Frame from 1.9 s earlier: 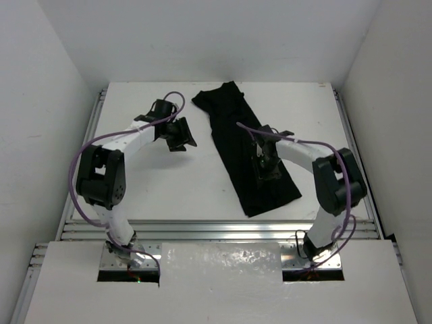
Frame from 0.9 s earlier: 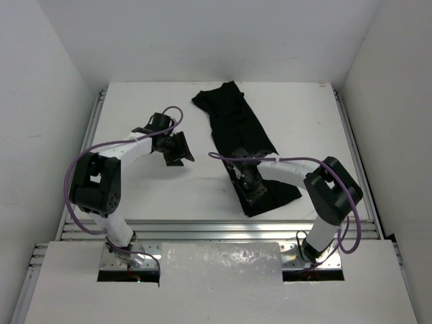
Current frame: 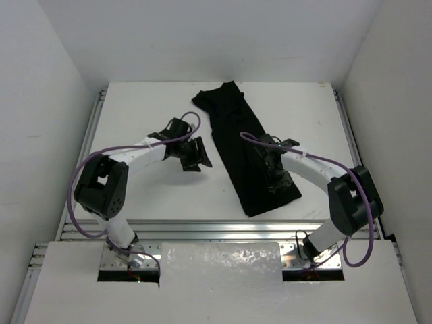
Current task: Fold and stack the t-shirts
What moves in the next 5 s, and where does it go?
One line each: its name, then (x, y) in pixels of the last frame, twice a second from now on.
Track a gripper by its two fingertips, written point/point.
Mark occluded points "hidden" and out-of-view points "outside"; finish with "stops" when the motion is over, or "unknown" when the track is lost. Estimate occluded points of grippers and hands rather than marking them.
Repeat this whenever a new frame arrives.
black t-shirt: (246, 151) (246, 151) (246, 151) (234, 153) (223, 157) (224, 158) (224, 159) (224, 159) (224, 150) (223, 138) (223, 133)
robot's left gripper: (203, 171)/(212, 167) (231, 198)/(242, 194) (246, 207)/(251, 205) (225, 206)/(225, 206) (192, 210)/(194, 209) (195, 218)/(200, 216) (197, 226)/(197, 226) (199, 225)/(199, 225) (207, 195)/(207, 195) (207, 174)/(207, 174) (207, 149)/(207, 149)
robot's right gripper: (276, 192)/(281, 190) (279, 181)/(279, 181) (286, 191)/(286, 191) (269, 199)/(269, 199) (241, 188)/(241, 188) (240, 202)/(259, 203) (244, 217)/(253, 219) (250, 217)/(250, 217) (245, 192)/(245, 192) (246, 169)/(246, 169) (245, 148)/(245, 148)

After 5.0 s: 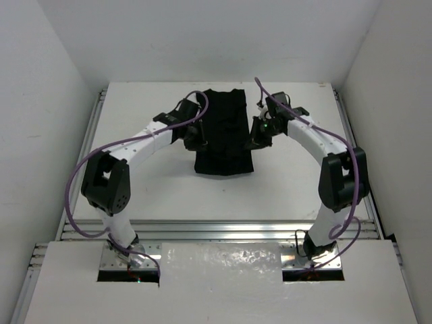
robot's left gripper: (208, 150)/(208, 150) (209, 145)/(209, 145) (209, 140)/(209, 140) (204, 135)/(210, 132) (208, 122)/(208, 122) (222, 149)/(222, 149) (226, 134)/(226, 134) (225, 128)/(225, 128) (218, 113)/(218, 113) (206, 131)/(206, 131) (203, 130)/(203, 130)
robot's right gripper: (245, 148)/(245, 148) (244, 137)/(244, 137) (243, 138)/(243, 138) (239, 126)/(252, 133) (238, 132)/(244, 136) (232, 137)/(232, 137) (238, 120)/(238, 120) (239, 103)/(245, 108) (234, 132)/(234, 132) (240, 129)/(240, 129) (242, 128)/(243, 129)

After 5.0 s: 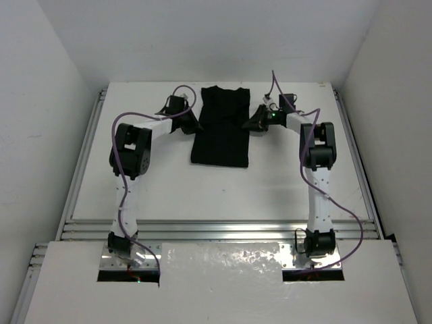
black t-shirt: (222, 128) (222, 128) (223, 129) (216, 137) (213, 140) (212, 140) (212, 140) (212, 141) (212, 142) (214, 145) (215, 157)
robot's left gripper: (203, 129)/(203, 129) (204, 131)/(204, 131) (204, 159)/(204, 159) (201, 169)/(201, 169) (188, 160)/(203, 151) (181, 194)/(190, 188) (187, 183)/(194, 178) (192, 180)/(192, 180) (191, 181)/(191, 181) (191, 182)/(191, 182) (189, 189)/(189, 189)
robot's right gripper: (243, 126)/(243, 127) (235, 138)/(235, 138) (233, 163)/(233, 163) (234, 170)/(234, 170) (230, 144)/(240, 153) (244, 170)/(255, 176) (240, 174)/(248, 180) (238, 172)/(246, 179) (240, 175)/(244, 179) (241, 179)/(241, 179) (250, 191)/(250, 191)

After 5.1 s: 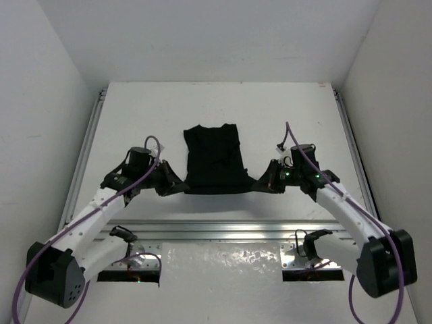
black t-shirt: (215, 161) (216, 160) (216, 158) (216, 153) (215, 151) stops
robot's left gripper: (188, 188)/(188, 188) (187, 166)/(187, 166) (190, 156)/(190, 156) (190, 138)/(190, 138) (189, 142)/(189, 142) (177, 135)/(193, 120) (206, 141)/(222, 135) (204, 137)/(204, 137) (198, 139)/(198, 139) (192, 143)/(192, 143) (141, 106)/(162, 95)
robot's right gripper: (252, 188)/(252, 188) (252, 161)/(252, 161) (244, 146)/(244, 146) (239, 125)/(239, 125) (231, 126)/(231, 126) (223, 115)/(233, 123) (227, 129)/(237, 136) (222, 116)/(228, 120) (217, 132)/(217, 132) (222, 125)/(222, 125) (241, 88)/(253, 94)

